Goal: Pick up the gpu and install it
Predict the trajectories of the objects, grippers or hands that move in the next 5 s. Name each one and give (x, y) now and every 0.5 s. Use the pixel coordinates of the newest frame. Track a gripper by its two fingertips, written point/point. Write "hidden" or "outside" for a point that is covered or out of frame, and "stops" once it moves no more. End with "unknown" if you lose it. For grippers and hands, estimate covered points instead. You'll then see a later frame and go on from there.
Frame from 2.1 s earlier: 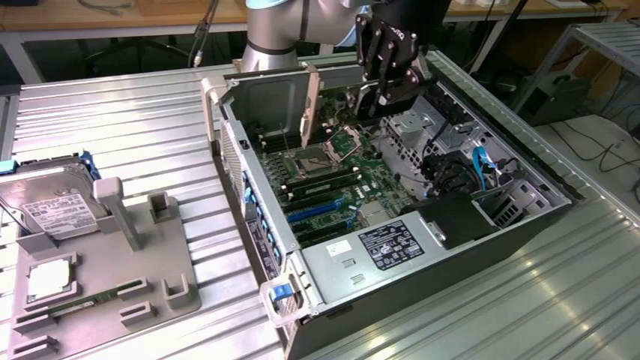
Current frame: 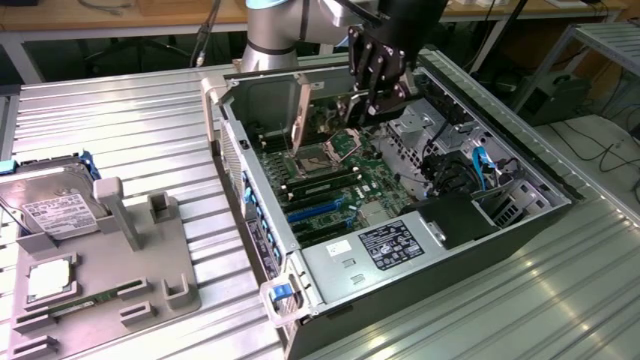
graphics card with metal bracket: (354, 110) (353, 113) (352, 116) (350, 120) (350, 123) (349, 126) (348, 129) (347, 132) (346, 134) stops
gripper: (359, 110)/(366, 119) (359, 112)/(365, 121) (358, 115)/(364, 124) (356, 120)/(362, 129) (355, 124)/(361, 134) (354, 128)/(359, 137) (353, 131)/(358, 141) (352, 133)/(358, 143) stops

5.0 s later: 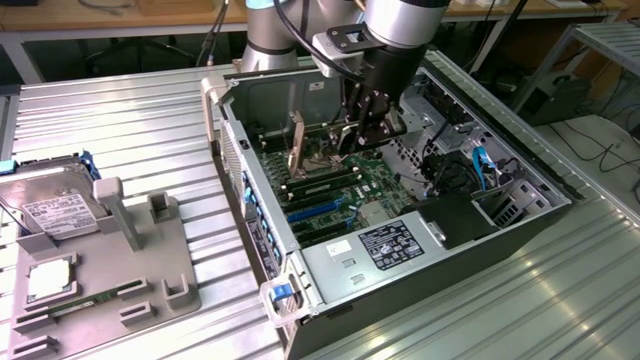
graphics card with metal bracket: (345, 138) (344, 140) (344, 143) (343, 146) (341, 148) (340, 151) (338, 155) (336, 159) (333, 165) (329, 172) (326, 179)
gripper: (351, 138)/(357, 147) (351, 140)/(356, 149) (350, 143)/(355, 152) (349, 145)/(355, 154) (348, 148)/(354, 157) (347, 150)/(353, 160) (346, 154)/(352, 163) (344, 159)/(349, 168) (342, 161)/(348, 170) (342, 163)/(347, 172) (333, 173)/(338, 182)

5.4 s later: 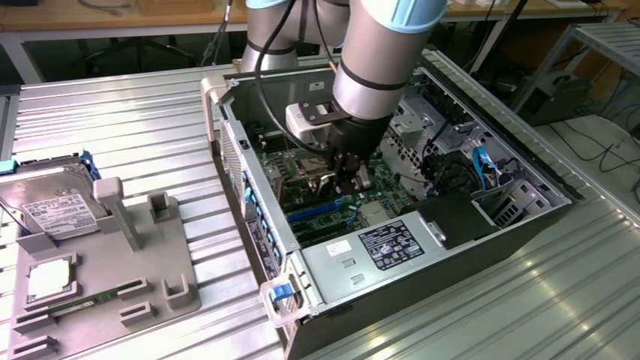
graphics card with metal bracket: (323, 184) (321, 186) (320, 189) (318, 191) (318, 192) stops
gripper: (332, 183)/(337, 192) (327, 187)/(332, 197) (327, 190)/(331, 199) (326, 190)/(331, 199) (326, 191)/(330, 200) (325, 191)/(330, 200) (325, 192)/(330, 201) (325, 193)/(329, 202) stops

